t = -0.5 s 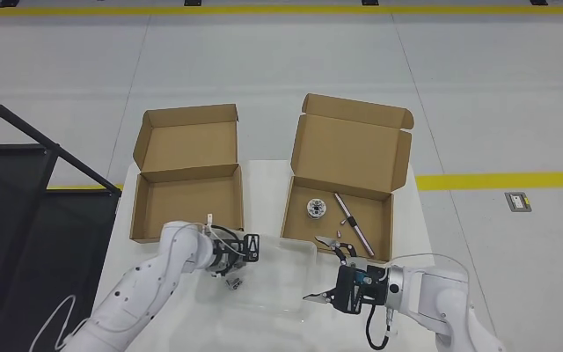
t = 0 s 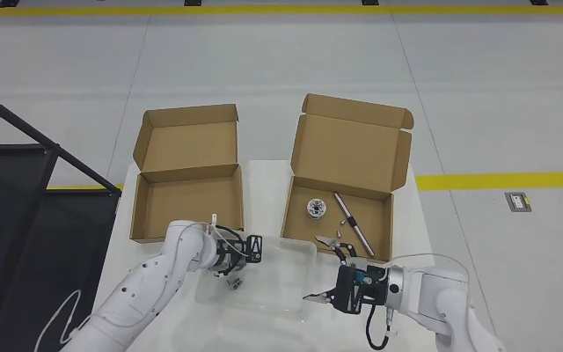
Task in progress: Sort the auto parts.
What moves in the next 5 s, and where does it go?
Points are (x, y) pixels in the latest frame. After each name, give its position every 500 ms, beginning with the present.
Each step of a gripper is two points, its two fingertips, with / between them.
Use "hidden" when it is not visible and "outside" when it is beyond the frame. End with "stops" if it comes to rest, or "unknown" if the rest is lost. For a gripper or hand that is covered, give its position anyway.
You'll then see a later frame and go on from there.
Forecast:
round metal flange: (233, 268) (222, 252) (210, 236) (203, 226) (165, 200) (178, 203) (181, 206) (186, 208) hidden (186, 208) (186, 208)
robot's left gripper: (239, 252)/(238, 267) (248, 253)/(247, 261) (219, 226)/(221, 235) (202, 220)/(205, 229) (162, 193)/(168, 199) (177, 196)/(180, 202) (180, 198)/(183, 203) (178, 182)/(195, 211) (203, 183)/(212, 217) (215, 234)/(211, 293) (224, 241)/(219, 304)

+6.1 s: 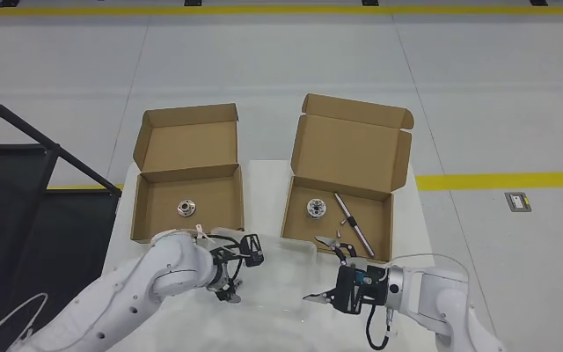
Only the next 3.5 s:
small metal bolts: (234, 283) (234, 283) (234, 283) (232, 274) (230, 265) (224, 251) (213, 231) (202, 211)
robot's left gripper: (228, 251)/(240, 304) (229, 257)/(246, 298) (233, 270)/(244, 292) (235, 274)/(243, 290) (242, 269)/(243, 270) (207, 235)/(208, 236) (182, 217)/(184, 218) (192, 203)/(193, 204)

